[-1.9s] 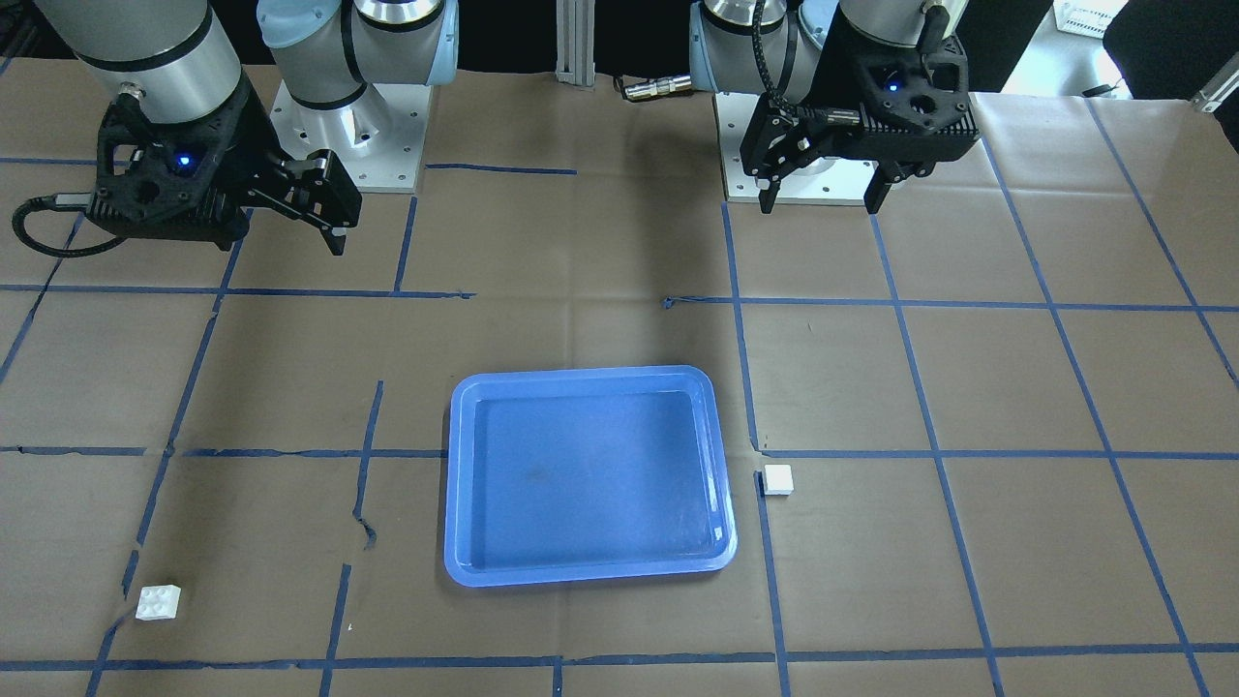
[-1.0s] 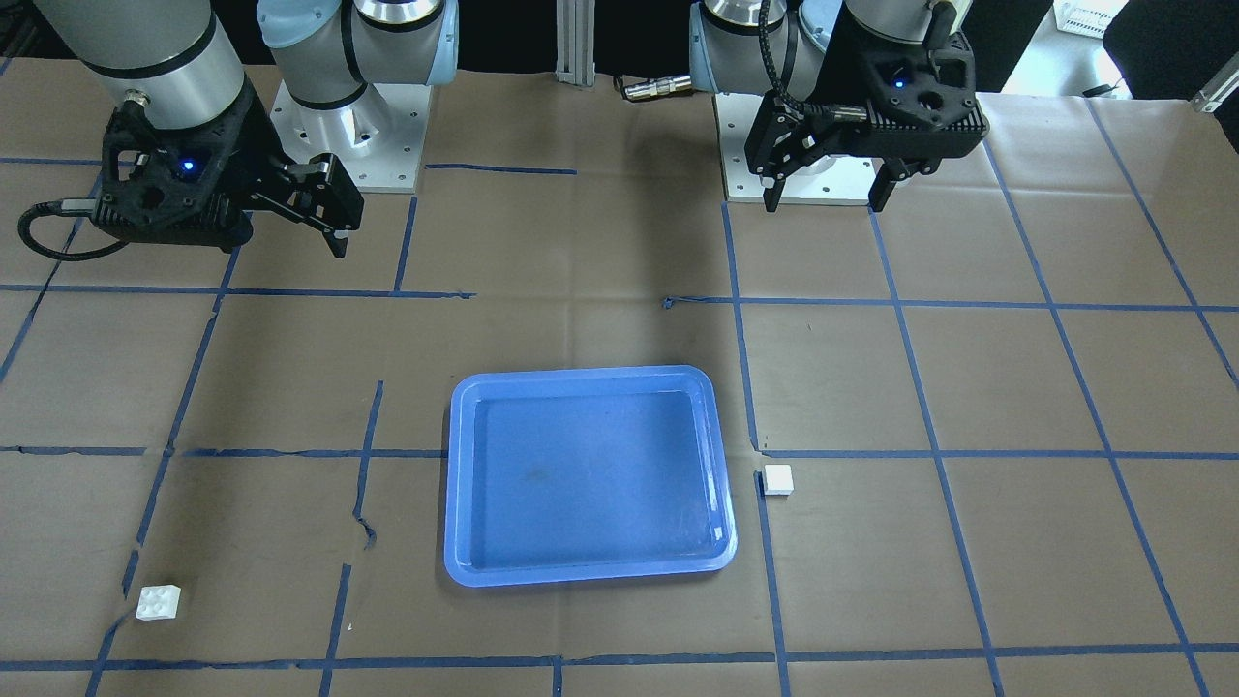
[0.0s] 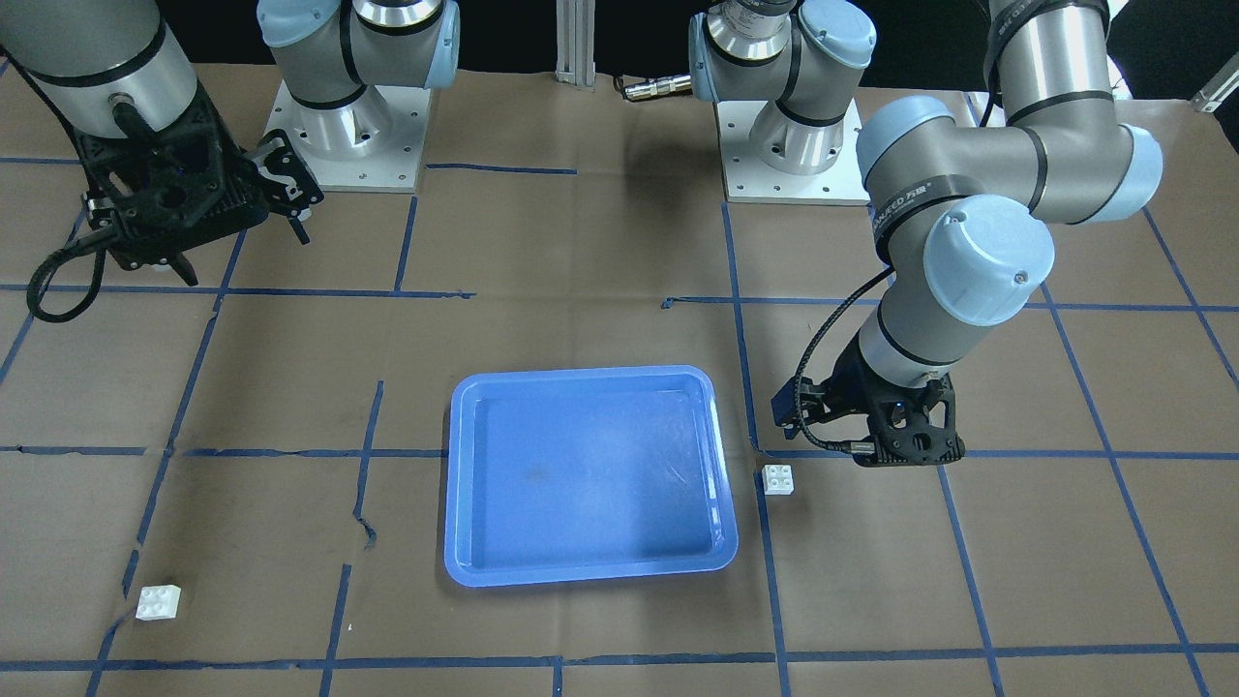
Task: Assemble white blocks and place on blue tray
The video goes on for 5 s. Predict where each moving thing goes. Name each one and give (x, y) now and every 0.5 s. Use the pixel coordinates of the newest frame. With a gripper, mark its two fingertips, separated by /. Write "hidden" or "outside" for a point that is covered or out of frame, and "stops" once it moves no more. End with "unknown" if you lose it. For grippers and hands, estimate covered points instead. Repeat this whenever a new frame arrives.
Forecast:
white block: (778, 480) (778, 480) (778, 480) (778, 480) (786, 488) (730, 480) (661, 468) (622, 460) (604, 455) stops
white block: (159, 602) (159, 602) (159, 602) (159, 602) (159, 602) (159, 602) (159, 602) (159, 599) (159, 586) (160, 558) (161, 529)
robot's left gripper: (866, 427)/(790, 430) (822, 464)/(755, 463) (811, 474)/(749, 471) (805, 479)/(759, 476) (798, 484)/(772, 481) (770, 494)/(748, 475) (679, 486)/(671, 461) (615, 470)/(613, 446) (605, 469)/(604, 444) (611, 479)/(606, 420) (654, 418)/(640, 346)
robot's right gripper: (298, 243)/(197, 282) (235, 287)/(163, 363) (142, 371)/(116, 466) (67, 463)/(37, 561) (97, 518)/(65, 609) (146, 546)/(125, 629) (163, 550)/(147, 630) (165, 560)/(152, 627) (162, 583)/(155, 614) (138, 578)/(129, 610) (163, 521)/(155, 554)

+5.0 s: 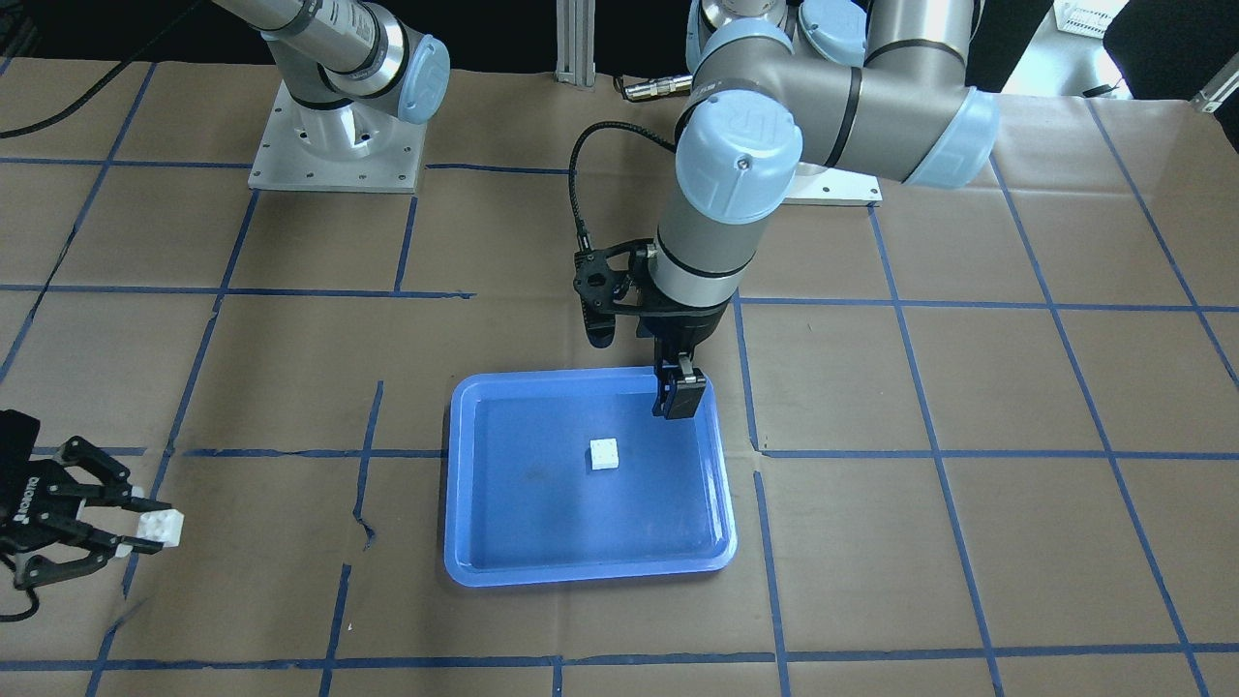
white block: (161, 527) (276, 488) (391, 449) (483, 442) (541, 445) (560, 451) (568, 452) (576, 453) stops
robot's left gripper: (660, 408)/(645, 336) (765, 299)/(727, 225) (861, 279)/(784, 228) (881, 250)/(785, 235) (884, 237)/(787, 231) (884, 234)/(787, 227) (886, 230)/(789, 224) (895, 225)/(798, 221) stops
robot's right gripper: (172, 512)/(164, 545) (282, 447)/(278, 478) (399, 432)/(397, 461) (504, 424)/(503, 449) (548, 435)/(547, 460) (562, 443)/(561, 467) (576, 444)/(575, 468) (581, 442)/(581, 466) stops

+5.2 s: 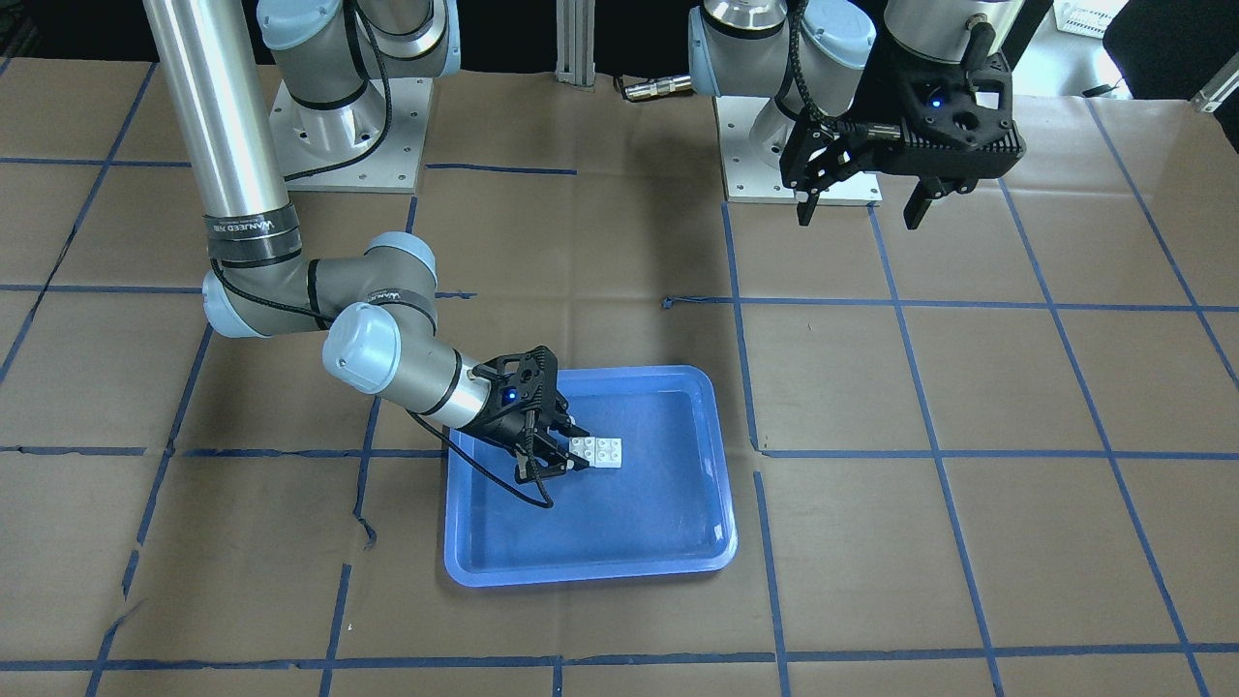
robot's right gripper: (585, 439)/(584, 464) (586, 440)/(585, 464) (586, 440)/(585, 465) (585, 432)/(583, 473) (582, 427)/(580, 487) (581, 440)/(571, 507) (550, 450)/(523, 522) (459, 412)/(403, 481) (368, 339)/(278, 375) (321, 273)/(218, 277) (325, 251)/(221, 251)

